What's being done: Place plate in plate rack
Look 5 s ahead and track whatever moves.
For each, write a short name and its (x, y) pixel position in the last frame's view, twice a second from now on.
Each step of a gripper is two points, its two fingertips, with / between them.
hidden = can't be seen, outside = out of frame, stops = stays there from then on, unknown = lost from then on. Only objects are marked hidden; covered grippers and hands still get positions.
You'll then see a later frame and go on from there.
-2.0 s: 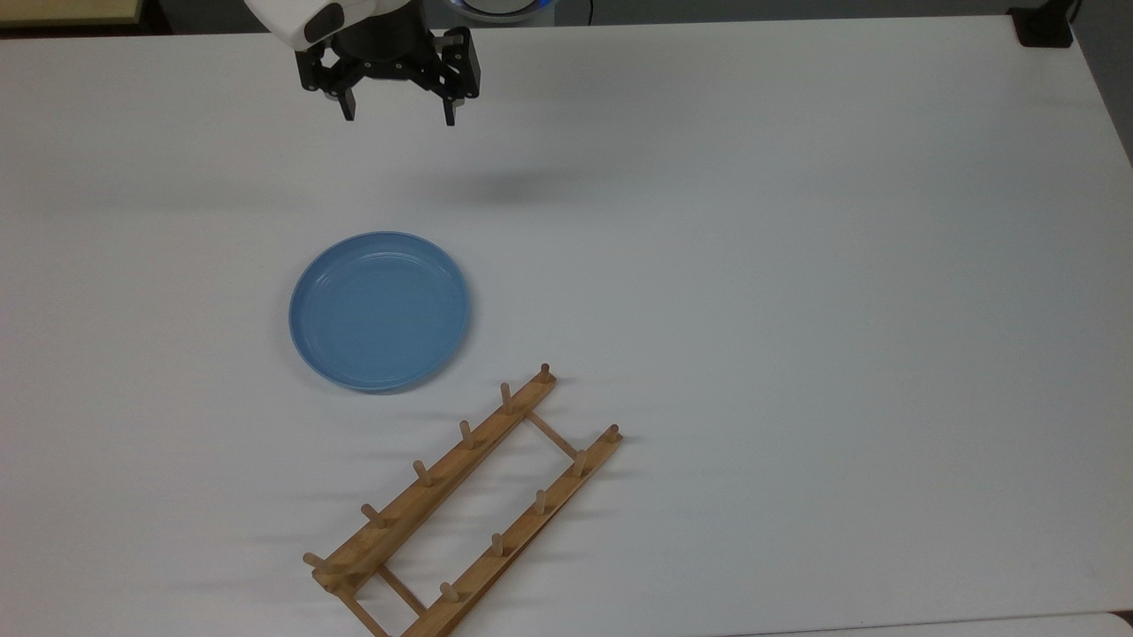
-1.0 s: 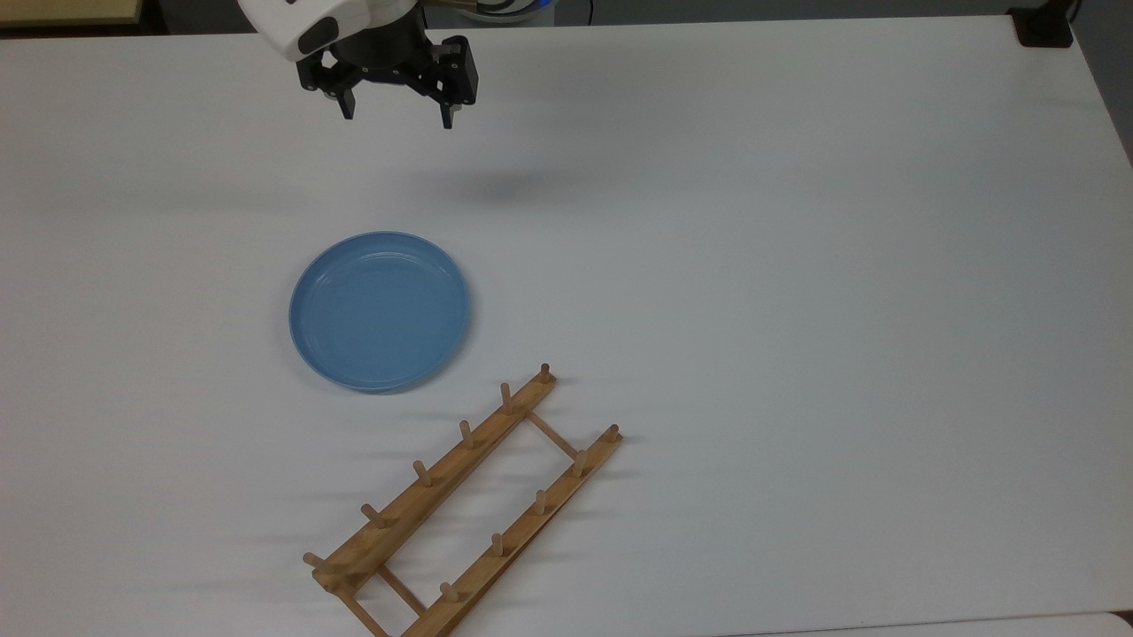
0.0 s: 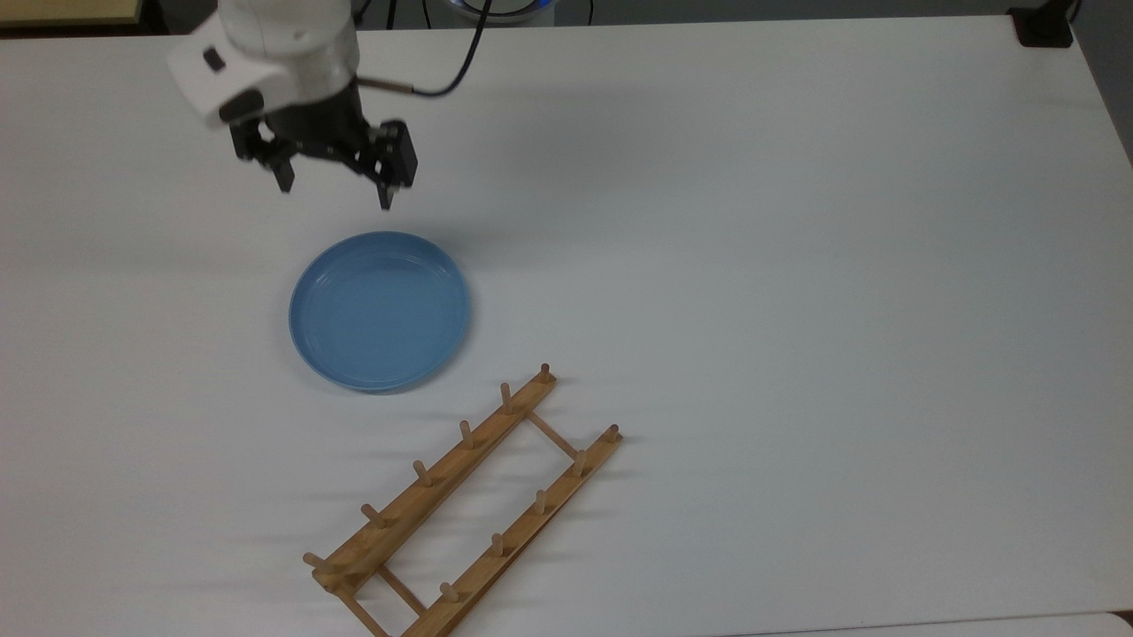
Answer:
blue plate: (379, 311) (379, 311) (379, 311) (379, 311) (385, 311) (386, 310) (350, 315) (342, 327) (345, 321) stops
gripper: (292, 189)/(382, 204) (280, 257)/(359, 275) (293, 278)/(352, 289) (287, 282)/(335, 290) (305, 289)/(334, 294) (306, 290)/(323, 293) (247, 284)/(248, 284) (193, 307)/(194, 307) (221, 289)/(270, 298) (240, 281)/(316, 293) (262, 290)/(318, 299)

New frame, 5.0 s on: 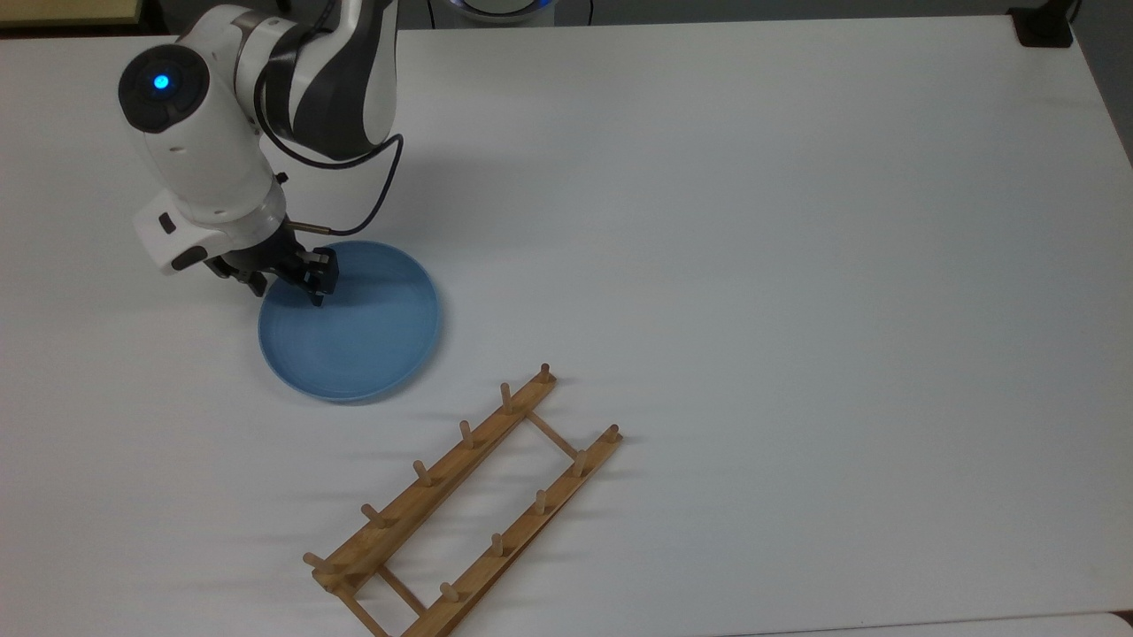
blue plate: (349, 320) (363, 308) (362, 306) (353, 306) (319, 316) (292, 310) (330, 329) (425, 344) (445, 355) (452, 359) (463, 378)
gripper: (265, 290)/(318, 299) (286, 296)/(303, 299) (285, 296)/(300, 299) (270, 291)/(284, 294) (238, 283)/(248, 285) (164, 267)/(171, 268) (212, 295)/(220, 294) (324, 316)/(331, 316) (386, 346)/(390, 345) (410, 344)/(414, 343) (431, 373)/(434, 372)

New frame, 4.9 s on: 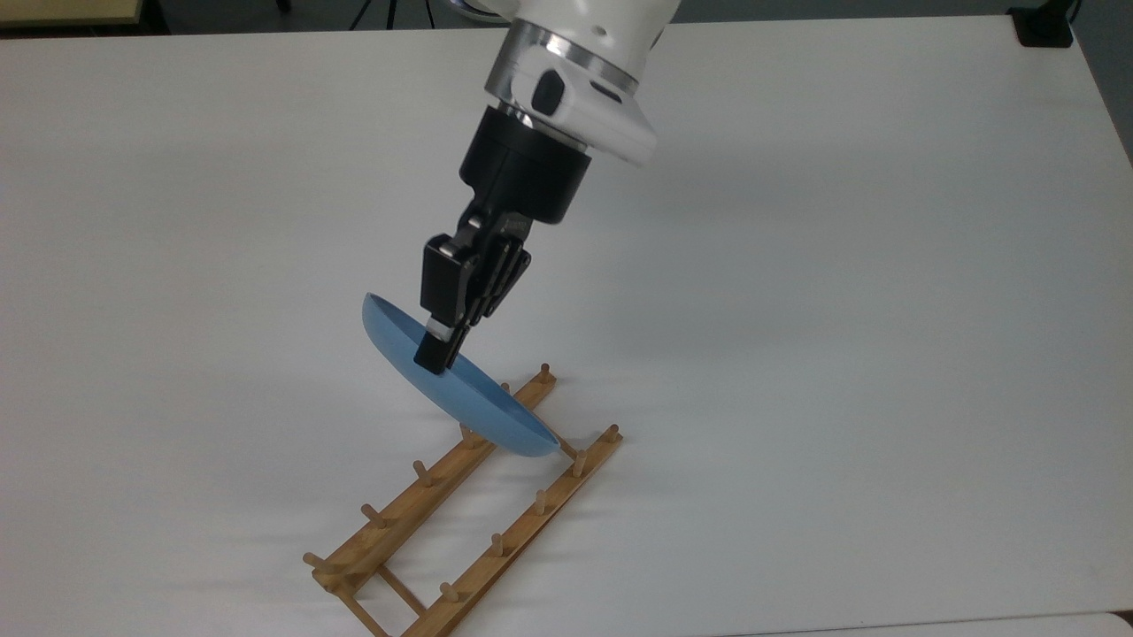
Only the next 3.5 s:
blue plate: (460, 373) (476, 400) (490, 415) (512, 431) (521, 437) stops
gripper: (426, 367)/(430, 366) (454, 405)/(456, 403) (473, 420)/(475, 418) (500, 432)/(514, 421) (540, 402)/(615, 405) (575, 330)/(675, 354) (471, 175)/(563, 187) (419, 78)/(512, 85)

